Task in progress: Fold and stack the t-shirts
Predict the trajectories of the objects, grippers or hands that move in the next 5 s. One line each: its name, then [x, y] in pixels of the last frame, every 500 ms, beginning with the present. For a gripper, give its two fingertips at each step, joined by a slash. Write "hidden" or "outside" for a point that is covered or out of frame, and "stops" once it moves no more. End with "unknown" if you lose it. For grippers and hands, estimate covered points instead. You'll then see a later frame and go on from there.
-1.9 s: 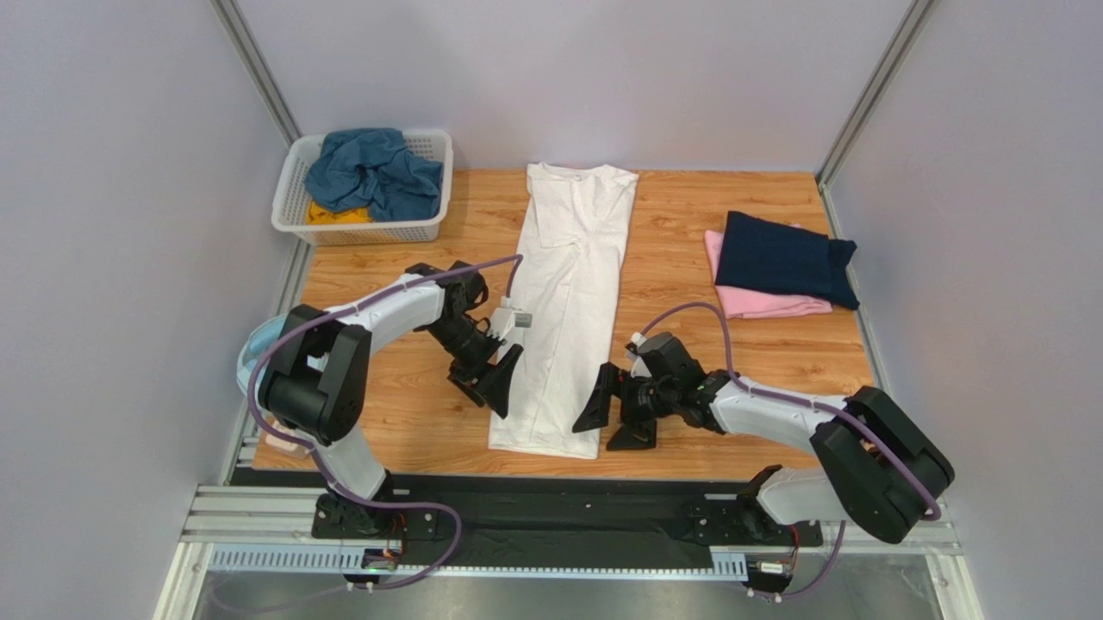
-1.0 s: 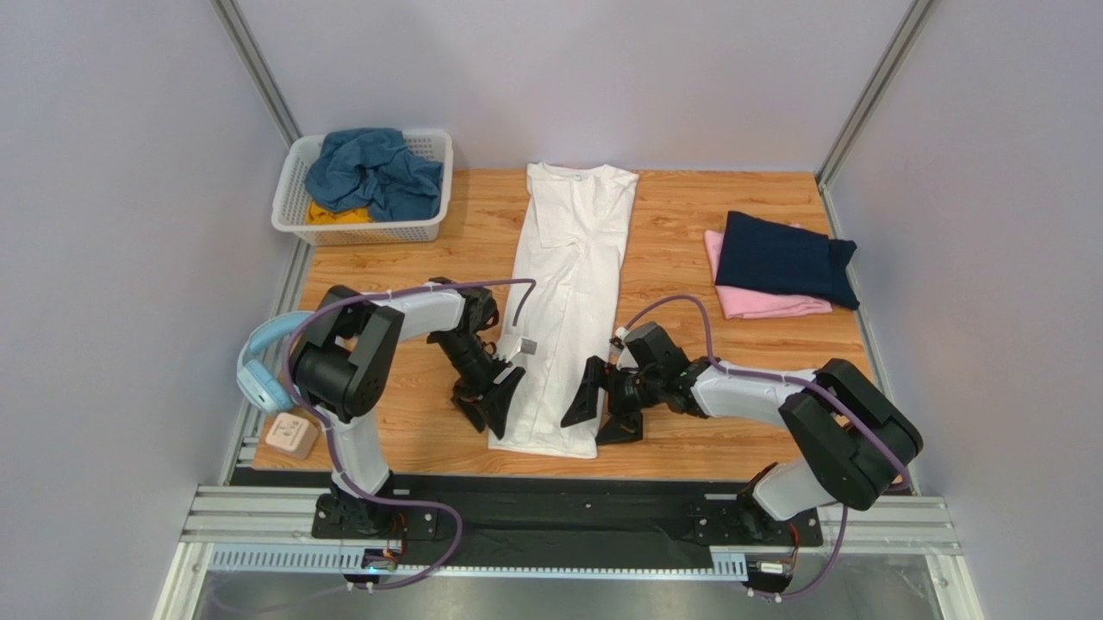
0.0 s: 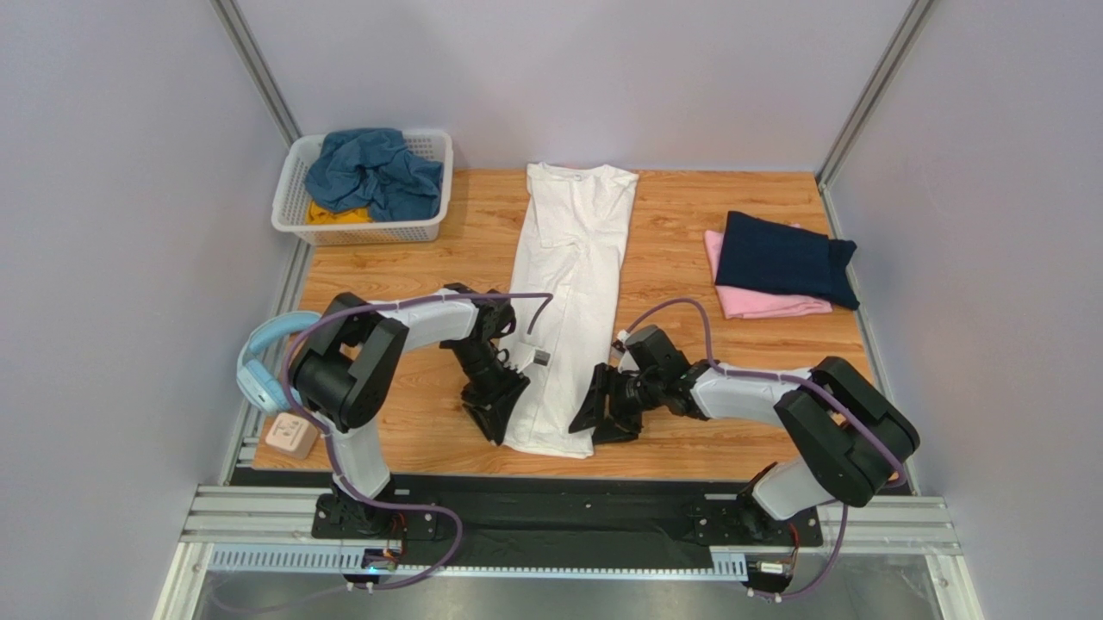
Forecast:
white t-shirt: [562, 310] [562, 310] [562, 310] [563, 314] [564, 322] [567, 335] [570, 318] [572, 299] [572, 296] stops
robot's left gripper: [493, 438]/[501, 443] [492, 437]/[499, 440] [499, 433]/[499, 433] [495, 426]/[495, 426] [480, 428]/[480, 428] [482, 430]/[482, 430] [490, 413]/[490, 413] [510, 340]/[510, 340] [515, 315]/[515, 315] [520, 297]/[520, 297] [517, 294]/[517, 294]
robot's right gripper: [568, 430]/[587, 440] [580, 438]/[580, 438] [582, 440]/[582, 440] [587, 439]/[587, 439] [596, 446]/[596, 446] [601, 469]/[601, 469] [595, 442]/[595, 442] [601, 378]/[601, 378] [605, 354]/[605, 354] [609, 328]/[609, 328] [608, 312]/[608, 312]

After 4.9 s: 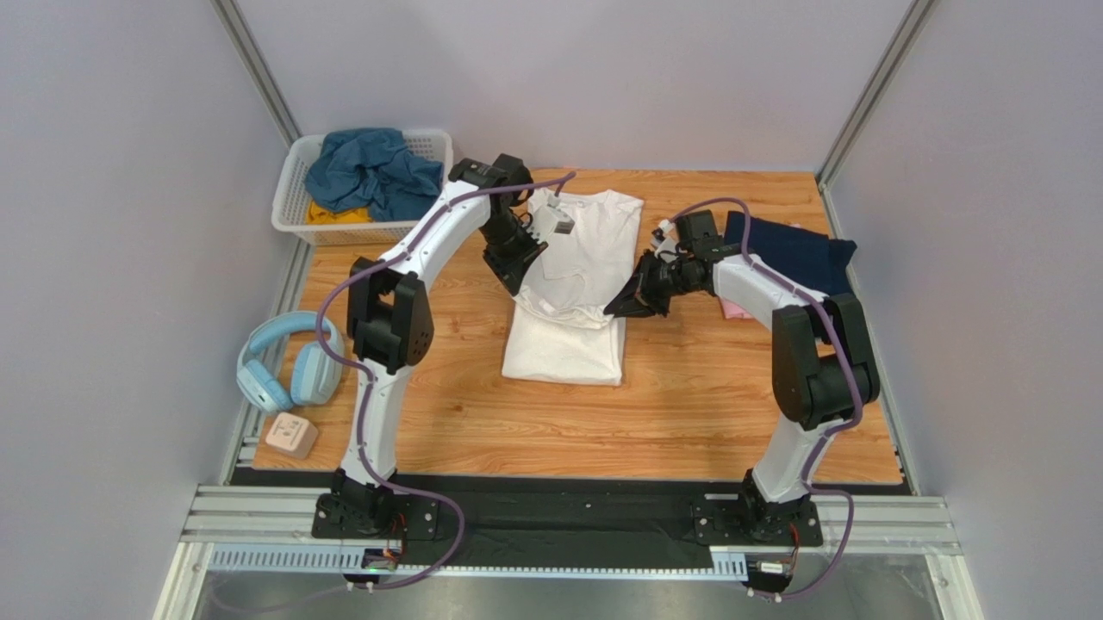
robot's left gripper: [517, 294]/[517, 294] [519, 286]/[519, 286] [521, 285]/[521, 285] [512, 292]/[515, 295] [472, 233]/[501, 262] [438, 258]/[470, 277] [455, 279]/[482, 293] [494, 310]/[514, 324] [524, 335]/[543, 348] [524, 340]/[545, 354] [513, 349]/[534, 366]
robot's right gripper: [608, 312]/[608, 312] [611, 304]/[611, 304] [611, 302]/[611, 302] [613, 291]/[622, 302] [629, 252]/[643, 267] [532, 299]/[546, 305] [537, 295]/[550, 302] [551, 285]/[562, 293] [576, 272]/[588, 283] [612, 269]/[624, 280] [621, 278]/[636, 286]

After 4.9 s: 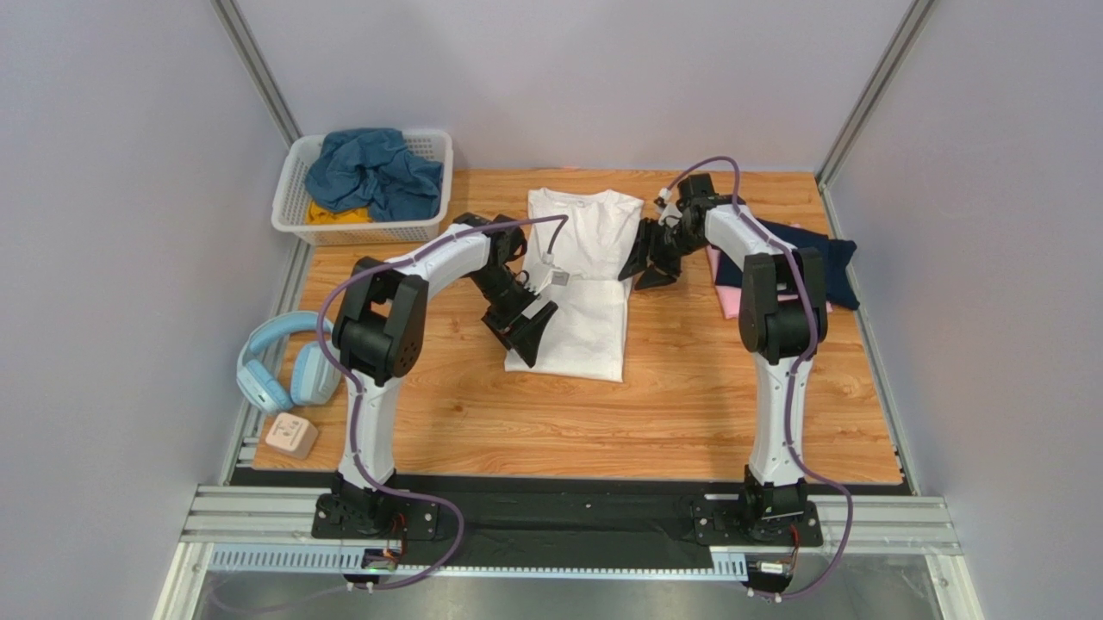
robot's left gripper: [513, 349]/[534, 365] [510, 349]/[532, 366] [517, 332]/[538, 351] [525, 342]/[545, 359] [524, 362]/[545, 374] [523, 361]/[544, 374] [521, 361]/[541, 375] [481, 244]/[509, 270] [465, 257]/[494, 283] [464, 273]/[492, 298] [456, 283]/[484, 311]
robot's right gripper: [621, 278]/[636, 286] [618, 279]/[630, 286] [613, 281]/[623, 287] [613, 282]/[621, 286] [614, 287]/[618, 289] [622, 275]/[624, 276] [631, 272]/[641, 280] [584, 242]/[593, 251] [545, 295]/[553, 305] [552, 278]/[564, 291] [569, 323]/[580, 337]

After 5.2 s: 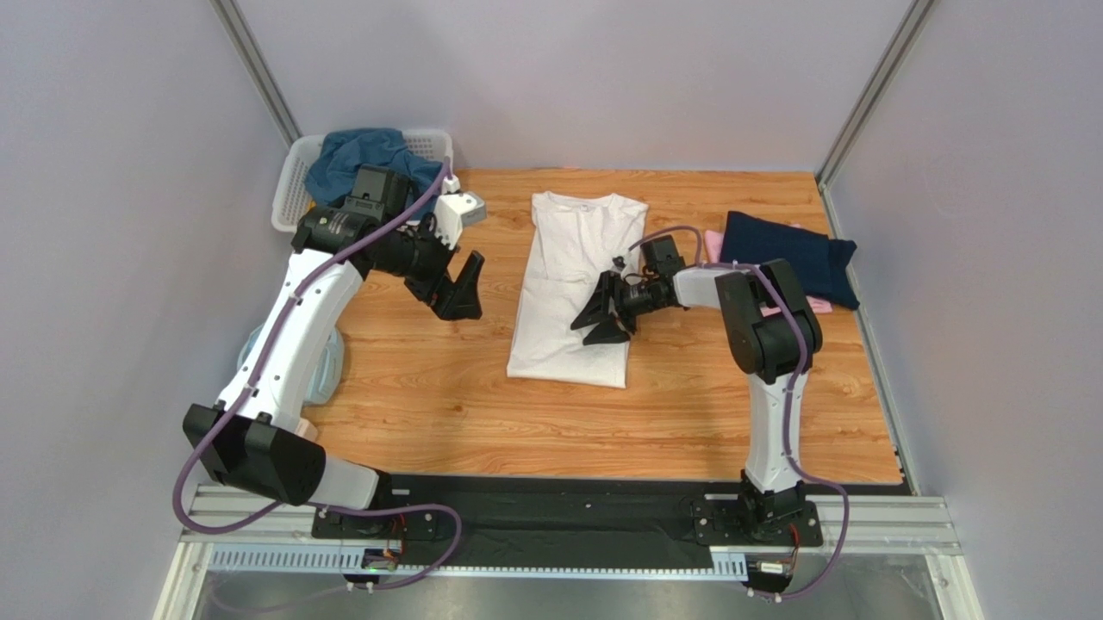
robot's left gripper: [452, 285]/[481, 313] [464, 303]/[491, 333] [459, 306]/[486, 337] [457, 306]/[484, 336] stops
robot's right gripper: [572, 327]/[583, 341] [586, 349]/[600, 363] [574, 381]/[588, 394] [552, 340]/[566, 351] [531, 380]/[546, 391] [529, 370]/[543, 382] [534, 385]/[547, 397] [516, 355]/[529, 367] [505, 375]/[518, 386] [494, 350]/[507, 361] [497, 369]/[511, 381]

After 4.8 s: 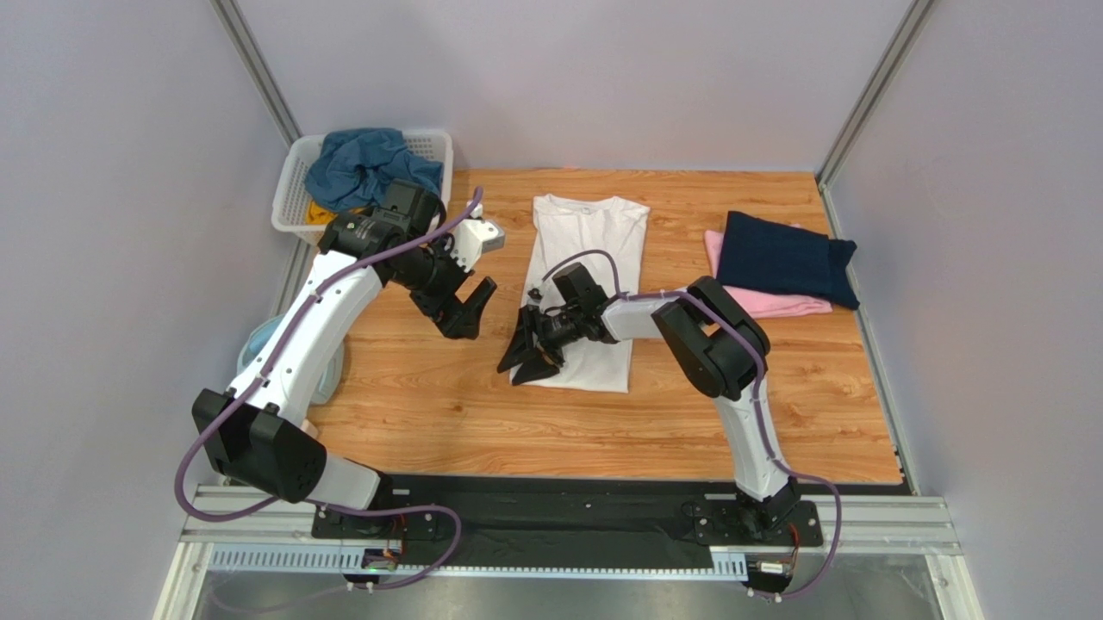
robot's left gripper: [449, 302]/[477, 335] [436, 300]/[468, 333] [428, 305]/[462, 338] [429, 307]/[464, 340] [432, 314]/[466, 345] [431, 310]/[466, 341] [434, 311]/[469, 341] [463, 334]/[488, 355] [481, 345]/[507, 364] [497, 365]/[522, 383] [501, 367]/[523, 382]
robot's right gripper: [498, 370]/[511, 381] [507, 347]/[526, 356] [556, 358]/[581, 363] [571, 355]/[603, 359] [574, 355]/[610, 359] [581, 356]/[619, 361] [590, 366]/[631, 374] [604, 388]/[642, 401] [606, 378]/[636, 390] [606, 377]/[630, 388] [605, 374]/[625, 384]

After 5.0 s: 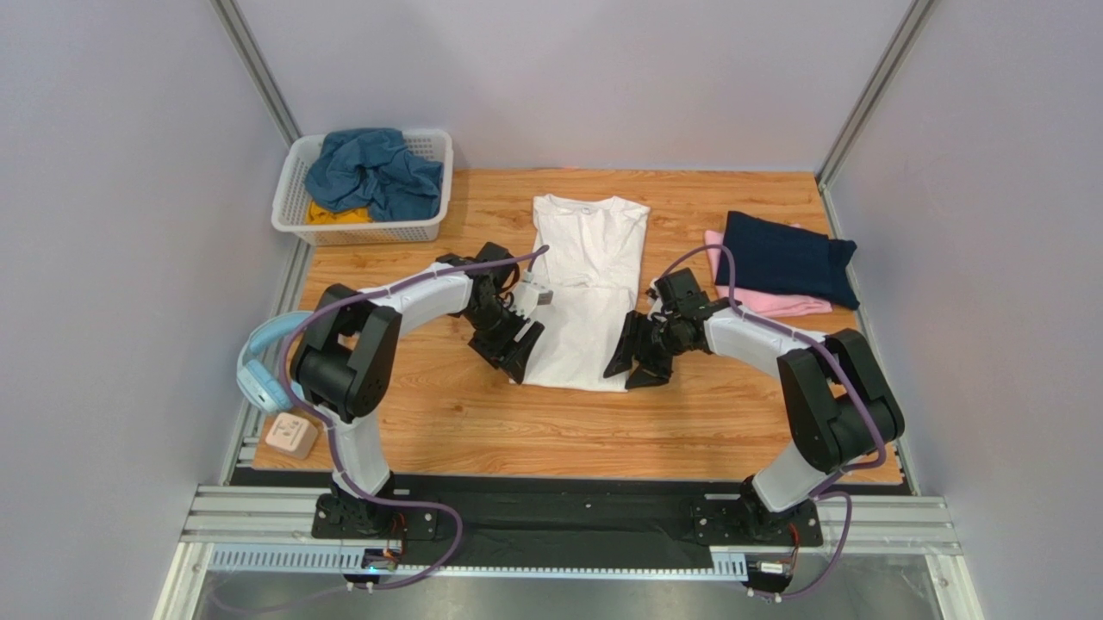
white t-shirt: [579, 294] [579, 294] [579, 296] [579, 296] [579, 296] [577, 312] [574, 331] [574, 337] [574, 336] [572, 324] [572, 318]
robot's left gripper: [501, 367]/[523, 382] [512, 375]/[528, 385] [515, 379]/[526, 386] [514, 380]/[526, 387] [516, 385]/[516, 385] [510, 392]/[510, 392] [499, 399]/[499, 399] [499, 377]/[499, 377] [514, 327]/[514, 327] [520, 283]/[520, 283] [524, 275]/[524, 275]
robot's right gripper: [605, 374]/[625, 384] [606, 381]/[622, 390] [603, 382]/[624, 393] [611, 390]/[633, 399] [618, 390]/[618, 390] [626, 401]/[626, 401] [635, 410]/[635, 410] [640, 397]/[640, 397] [634, 351]/[634, 351] [633, 306]/[633, 306] [640, 294]/[640, 294]

